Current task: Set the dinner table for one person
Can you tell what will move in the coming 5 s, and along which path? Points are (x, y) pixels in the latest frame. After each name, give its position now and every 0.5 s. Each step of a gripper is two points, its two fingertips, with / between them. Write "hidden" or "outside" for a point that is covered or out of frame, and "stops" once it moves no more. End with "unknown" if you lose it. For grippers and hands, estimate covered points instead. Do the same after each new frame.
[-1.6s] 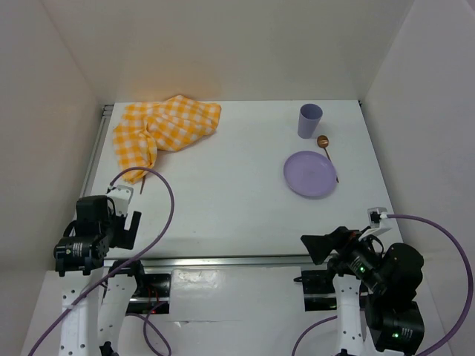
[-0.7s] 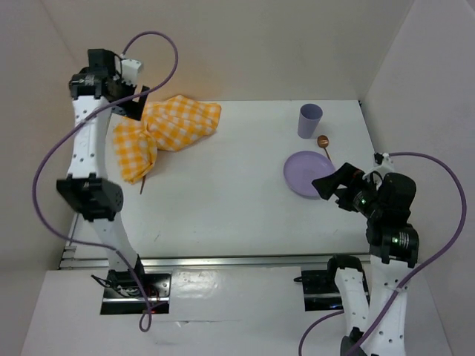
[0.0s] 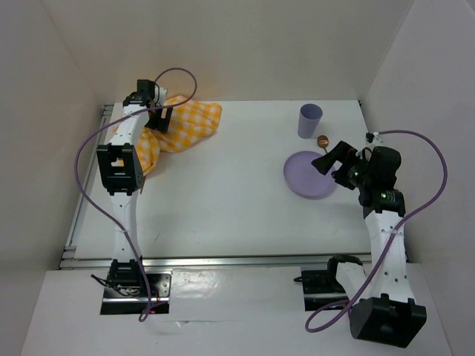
orange checkered cloth: (163, 133) (158, 124) (153, 114) (160, 121) (163, 122) (163, 124) (163, 130) (163, 130) (164, 127) (168, 123) (186, 121)
copper fork: (145, 170) (145, 172) (144, 174) (148, 182) stops
robot's left gripper: (143, 126)/(163, 131) (157, 127)/(157, 127) (151, 74)/(151, 74) (157, 77)/(157, 77) (161, 79)/(161, 79) (161, 82)/(161, 82) (163, 89)/(163, 89) (161, 88)/(161, 88) (160, 85)/(160, 85) (154, 76)/(154, 76) (155, 88)/(155, 88)
robot's right gripper: (314, 161)/(332, 172) (310, 158)/(327, 167) (239, 144)/(259, 133) (238, 141)/(256, 130) (231, 154)/(244, 146) (234, 155)/(246, 151) (231, 150)/(242, 146) (240, 148)/(251, 138) (226, 156)/(235, 144) (237, 139)/(237, 139) (253, 115)/(253, 115)

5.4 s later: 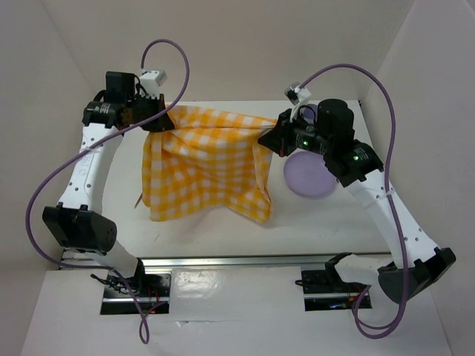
orange checkered cloth: (207, 162) (215, 166) (222, 160) (223, 161) (223, 161) (222, 161) (222, 161) (224, 159) (222, 167) (222, 172) (222, 172)
robot's left gripper: (174, 126)/(174, 126) (185, 142)/(185, 142) (175, 127)/(195, 127) (153, 136)/(175, 142) (153, 182)/(173, 188) (158, 190)/(173, 195) (169, 195)/(169, 195) (170, 148)/(170, 148) (166, 190)/(166, 190) (156, 193)/(169, 199) (144, 168)/(156, 175)
robot's right gripper: (259, 139)/(259, 139) (260, 129)/(260, 129) (249, 120)/(266, 121) (253, 162)/(272, 162) (260, 198)/(282, 205) (267, 192)/(284, 205) (268, 196)/(269, 198) (267, 151)/(267, 151) (272, 182)/(273, 182) (271, 188)/(282, 192) (256, 192)/(256, 192)

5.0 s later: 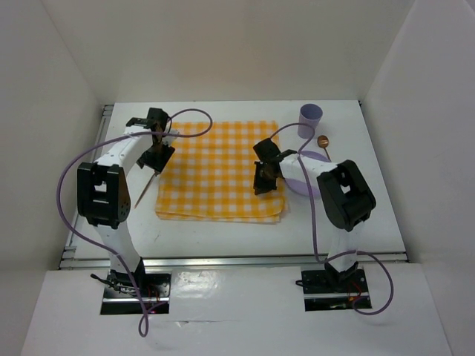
purple plate: (310, 174) (310, 174) (310, 174) (310, 174) (310, 174) (306, 168) (291, 142) (266, 138) (227, 180) (221, 183) (221, 184)
robot's left gripper: (144, 169)/(156, 175) (141, 180)/(151, 186) (141, 182)/(141, 182) (139, 183)/(141, 183) (141, 182)/(148, 183) (139, 178)/(147, 178) (139, 177)/(147, 177) (139, 173)/(147, 173) (138, 172)/(146, 173) (138, 173)/(146, 173) (136, 179)/(147, 181)
robot's right gripper: (256, 192)/(256, 192) (257, 190)/(257, 190) (259, 189)/(259, 189) (271, 156)/(290, 165) (318, 182)/(329, 198) (316, 189)/(321, 196) (325, 183)/(325, 183) (279, 142)/(279, 142) (250, 183)/(250, 183) (243, 184)/(244, 184) (241, 175)/(259, 176)

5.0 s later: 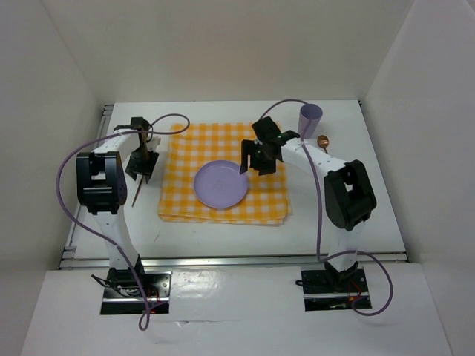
copper fork: (142, 181) (141, 180) (142, 166) (169, 163) (179, 176) (178, 182) stops
copper spoon: (329, 158) (329, 158) (329, 158) (329, 158) (329, 158) (329, 158) (329, 158) (327, 158) (330, 157) (326, 158) (267, 163)
robot's left gripper: (136, 180)/(147, 182) (143, 181)/(143, 181) (143, 167)/(143, 167) (171, 162)/(171, 162) (179, 178)/(179, 178) (178, 182)/(178, 182) (176, 179)/(188, 179) (174, 170)/(186, 171) (169, 162)/(182, 163) (162, 162)/(175, 163) (158, 162)/(172, 163)
robot's right gripper: (241, 172)/(259, 174) (272, 142)/(289, 147) (274, 146)/(291, 152) (277, 147)/(295, 153) (283, 150)/(301, 157) (303, 151)/(325, 160) (313, 160)/(335, 166) (317, 159)/(338, 163) (329, 162)/(329, 162) (340, 146)/(340, 146) (263, 170)/(263, 170)

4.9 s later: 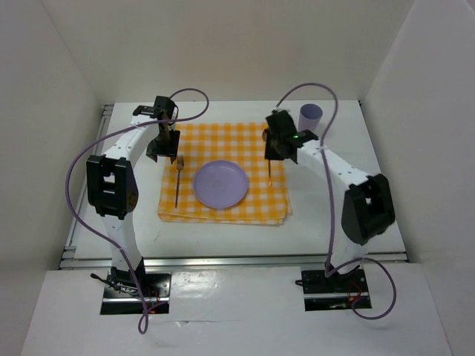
copper spoon: (269, 157) (261, 183) stops
purple cup: (310, 121) (310, 121) (310, 121) (310, 121) (310, 121) (310, 121) (309, 120) (301, 118) (275, 112) (258, 134) (258, 136)
robot's right gripper: (270, 155)/(270, 155) (260, 185)/(260, 185) (261, 183)/(261, 183) (261, 181)/(265, 181) (269, 130)/(288, 134) (323, 102)/(334, 108) (323, 116)/(323, 116) (309, 109)/(309, 109) (286, 106)/(286, 106) (270, 125)/(270, 125) (262, 128)/(278, 128)

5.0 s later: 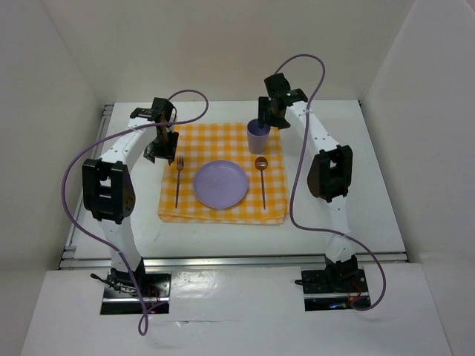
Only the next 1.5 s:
robot's left gripper: (155, 162)/(169, 164) (155, 162)/(169, 164) (137, 170)/(152, 171) (113, 192)/(130, 194)
robot's right gripper: (262, 128)/(278, 128) (310, 99)/(335, 108) (329, 174)/(348, 192) (324, 188)/(345, 205)

